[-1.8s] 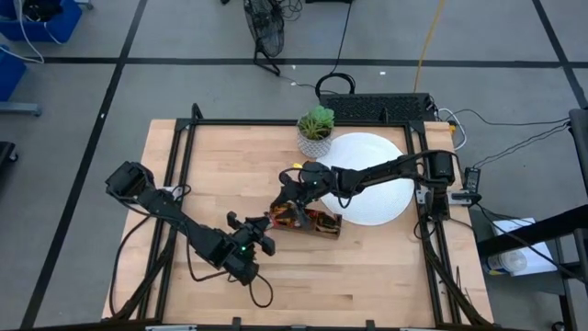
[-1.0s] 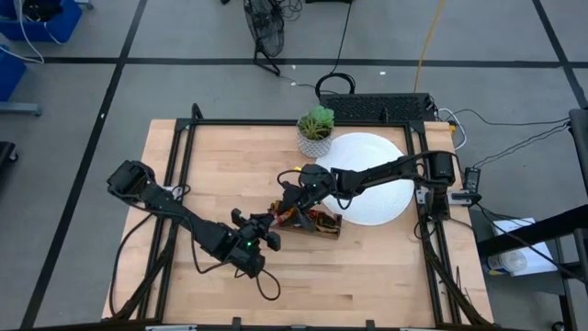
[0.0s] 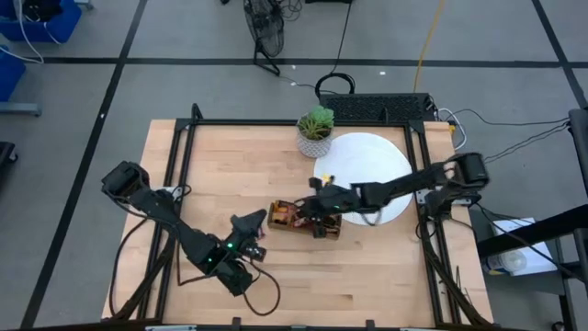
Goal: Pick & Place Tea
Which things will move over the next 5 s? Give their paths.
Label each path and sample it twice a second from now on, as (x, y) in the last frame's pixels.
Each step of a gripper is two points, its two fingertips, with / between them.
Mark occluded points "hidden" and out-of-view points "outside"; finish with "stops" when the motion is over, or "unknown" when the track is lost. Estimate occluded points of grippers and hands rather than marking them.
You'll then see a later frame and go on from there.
robot's left gripper: (267, 210)/(268, 211) (258, 183)/(260, 187) (248, 167)/(250, 170) (250, 173)/(252, 177) (250, 172)/(252, 177) (250, 173)/(252, 177) (247, 162)/(250, 166) stops
robot's right gripper: (293, 212)/(293, 212) (302, 220)/(302, 220) (304, 229)/(304, 229) (306, 227)/(306, 227) (307, 220)/(308, 217) (302, 214)/(304, 204) (295, 222)/(295, 222) (304, 215)/(304, 215) (304, 214)/(304, 214) (304, 212)/(304, 212) (299, 212)/(299, 212)

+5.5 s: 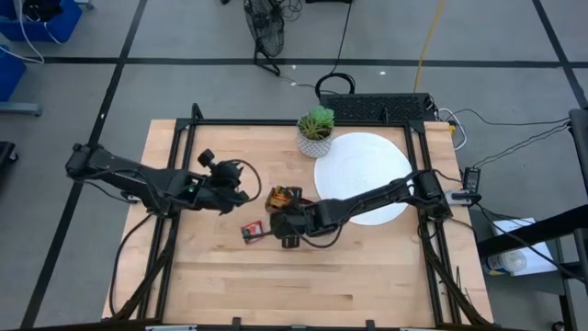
red tea packet: (253, 232) (253, 232) (253, 232) (255, 231) (266, 230) (293, 211) (296, 203) stops
robot's left gripper: (242, 162)/(245, 166) (238, 169)/(241, 173) (238, 170)/(241, 174) (238, 170)/(241, 174) (238, 170)/(241, 174) (238, 170)/(240, 174) (237, 170)/(240, 174) (238, 173)/(241, 177) (238, 173)/(241, 177) (238, 173)/(241, 177) (231, 181)/(233, 185)
robot's right gripper: (278, 210)/(278, 210) (259, 241)/(257, 229) (260, 240)/(256, 226) (260, 232)/(260, 230) (271, 237)/(271, 237) (296, 227)/(296, 227) (302, 217)/(302, 217) (299, 217)/(300, 214) (296, 207)/(298, 202) (297, 192)/(298, 188) (318, 196)/(318, 195)

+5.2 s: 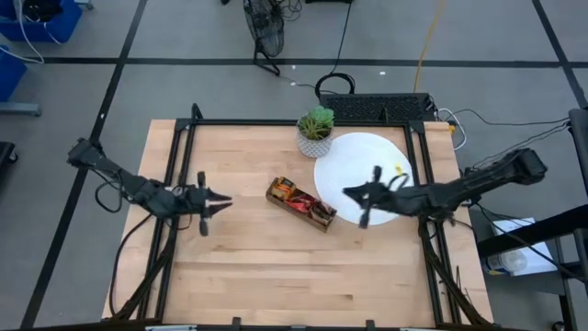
robot's left gripper: (234, 197)/(234, 202) (221, 191)/(221, 196) (224, 198)/(223, 202) (224, 186)/(224, 190) stops
robot's right gripper: (338, 191)/(338, 191) (361, 195)/(361, 194) (364, 200)/(364, 200) (371, 196)/(371, 196) stops

